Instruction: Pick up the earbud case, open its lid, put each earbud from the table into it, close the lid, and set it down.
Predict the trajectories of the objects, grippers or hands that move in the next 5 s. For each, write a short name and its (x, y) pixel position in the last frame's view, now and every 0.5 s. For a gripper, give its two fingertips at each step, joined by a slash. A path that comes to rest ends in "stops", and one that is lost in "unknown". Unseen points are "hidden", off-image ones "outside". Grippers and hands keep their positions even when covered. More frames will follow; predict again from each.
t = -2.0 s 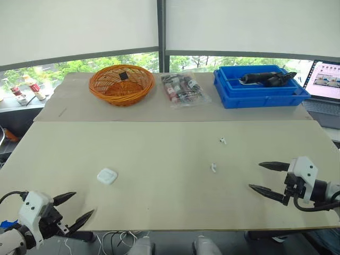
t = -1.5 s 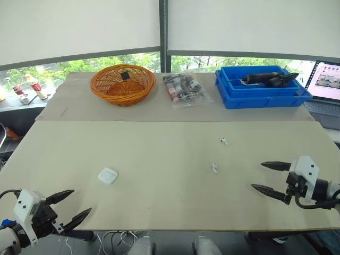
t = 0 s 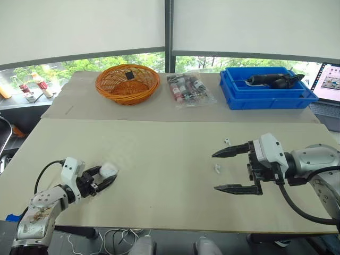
white earbud case: (108, 171) (143, 169) (166, 167) (172, 166) (178, 165) (188, 170) (196, 178) (194, 179) (195, 179) (193, 179) (191, 170)
left gripper: (104, 167)/(117, 175) (140, 162)/(150, 175) (164, 158)/(172, 176) (171, 157)/(177, 176) (178, 155)/(183, 176) (177, 161)/(181, 184) (176, 168)/(181, 193) (187, 169)/(191, 188) (189, 175)/(193, 184) (187, 176)/(190, 185) (187, 169)/(191, 176)
right gripper: (211, 156)/(214, 188) (209, 157)/(206, 182) (204, 159)/(198, 177) (195, 162)/(190, 176) (186, 165)/(183, 175) (189, 170)/(187, 178) (200, 174)/(198, 186) (198, 175)/(197, 186) (198, 174)/(197, 186) (200, 170)/(201, 190) (198, 153)/(198, 181)

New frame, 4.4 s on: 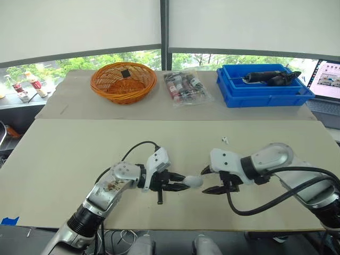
white earbud case: (193, 182) (191, 170) (192, 171) (193, 171) (184, 164) (167, 151) (161, 144) (161, 144) (162, 145) (162, 148) (162, 153)
white earbud: hidden (215, 167) (215, 167) (215, 167) hidden (216, 168) (215, 167) (215, 167) (215, 167) (214, 167) (231, 183)
left gripper: (188, 178)/(190, 187) (187, 169)/(191, 176) (187, 170)/(191, 177) (188, 171)/(191, 179) (179, 166)/(183, 173) (163, 154)/(168, 160) (157, 147)/(163, 152) (158, 147)/(163, 152) (159, 148)/(164, 154) (158, 151)/(163, 156) (158, 156)/(164, 162)
right gripper: (201, 174)/(202, 192) (199, 154)/(199, 182) (196, 149)/(195, 177) (196, 144)/(194, 171) (221, 146)/(213, 170) (264, 162)/(249, 181) (282, 176)/(263, 191) (245, 168)/(228, 177) (217, 164)/(203, 165) (213, 163)/(206, 165) (228, 180)/(227, 184)

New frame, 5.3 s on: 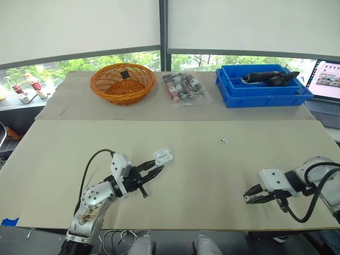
white earbud case: (163, 157) (163, 157) (164, 161) (166, 162) (167, 161) (170, 156) (174, 135) (174, 135) (175, 134) (177, 136) (178, 138)
white earbud: (248, 199) (249, 199) (251, 200) (249, 200) (244, 194) (226, 172) (177, 127) (175, 130) (174, 132) (174, 137) (175, 140)
left gripper: (159, 160)/(164, 166) (159, 160)/(165, 166) (159, 164)/(165, 170) (162, 164)/(167, 170) (163, 164)/(169, 170) (166, 159)/(172, 165) (171, 139)/(177, 144) (172, 138)/(177, 144) (172, 138)/(178, 144) (174, 140)/(179, 147) (174, 142)/(180, 147)
right gripper: (243, 196)/(246, 203) (237, 188)/(246, 210) (244, 181)/(252, 205) (244, 187)/(251, 208) (241, 189)/(244, 200) (225, 168)/(224, 176) (178, 124)/(174, 126) (177, 126)/(172, 129) (175, 129)/(170, 132) (174, 132)/(168, 135) (179, 132)/(163, 141)

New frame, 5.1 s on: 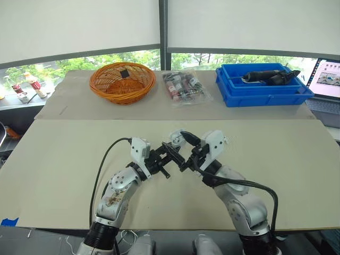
white earbud case: (178, 138) (171, 135) (170, 137) (169, 139) (170, 140) (170, 142) (170, 146) (170, 150) (171, 155) (172, 157) (173, 157)
white earbud: (176, 140) (169, 138) (168, 140) (167, 142) (168, 143) (168, 145) (167, 149) (168, 153) (169, 158) (170, 160) (171, 160)
white earbud: (224, 140) (224, 140) (224, 140) (224, 140) (224, 139) (225, 147) (232, 166) (247, 183) (262, 200) (265, 198) (267, 201)
left gripper: (174, 142)/(181, 147) (167, 139)/(174, 143) (167, 141)/(173, 146) (166, 142)/(172, 148) (167, 143)/(173, 148) (167, 145)/(173, 150) (166, 149)/(172, 154) (167, 153)/(173, 159) (167, 158)/(174, 163) (168, 160)/(175, 165) (170, 160)/(176, 165)
right gripper: (180, 132)/(162, 143) (222, 138)/(205, 154) (237, 139)/(219, 153) (251, 140)/(233, 152) (234, 138)/(223, 144) (225, 145)/(220, 148) (230, 163)/(228, 169) (242, 178)/(245, 190) (254, 193)/(261, 211) (255, 185)/(259, 200) (260, 188)/(260, 194)

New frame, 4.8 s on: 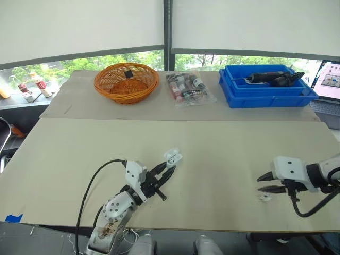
white earbud: (266, 198) (269, 205) (271, 207) (271, 207) (271, 207) hidden hidden hidden (273, 210) stops
right gripper: (257, 181)/(258, 190) (265, 199)/(265, 201) (267, 190)/(267, 192) (272, 188)/(284, 213) (260, 192)/(276, 216) (255, 195)/(269, 219) (259, 199)/(269, 216) (263, 203)/(269, 212) (265, 205)/(270, 211) (265, 203)/(270, 214) (265, 202)/(271, 216)

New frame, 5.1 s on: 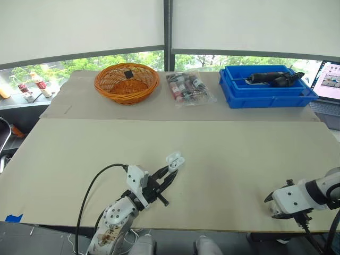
white earbud case: (175, 161) (175, 161) (175, 162) (175, 163) (175, 162) (175, 162) (176, 162) (176, 162) (176, 162) (177, 160) (182, 150)
white earbud: (173, 165) (173, 165) (173, 166) (173, 166) (173, 166) (173, 165) (174, 165) (174, 165) (174, 165) (175, 163) (180, 154)
white earbud: (274, 209) (275, 210) (275, 210) (274, 208) (273, 206) hidden (274, 204) (274, 204) (273, 204) (260, 193) (214, 151)
left gripper: (172, 165)/(178, 170) (171, 165)/(178, 170) (171, 165)/(177, 170) (171, 165)/(177, 171) (171, 166)/(178, 171) (171, 165)/(178, 170) (172, 165)/(178, 170) (173, 165)/(179, 171) (173, 165)/(179, 171) (174, 163)/(180, 168) (178, 154)/(184, 159)
right gripper: (265, 201)/(271, 217) (281, 212)/(283, 217) (282, 216)/(283, 219) (274, 215)/(275, 218) (267, 209)/(268, 212) (265, 200)/(267, 208) (268, 191)/(274, 211) (267, 190)/(274, 212) (267, 195)/(272, 210) (256, 189)/(258, 197) (214, 147)/(210, 154)

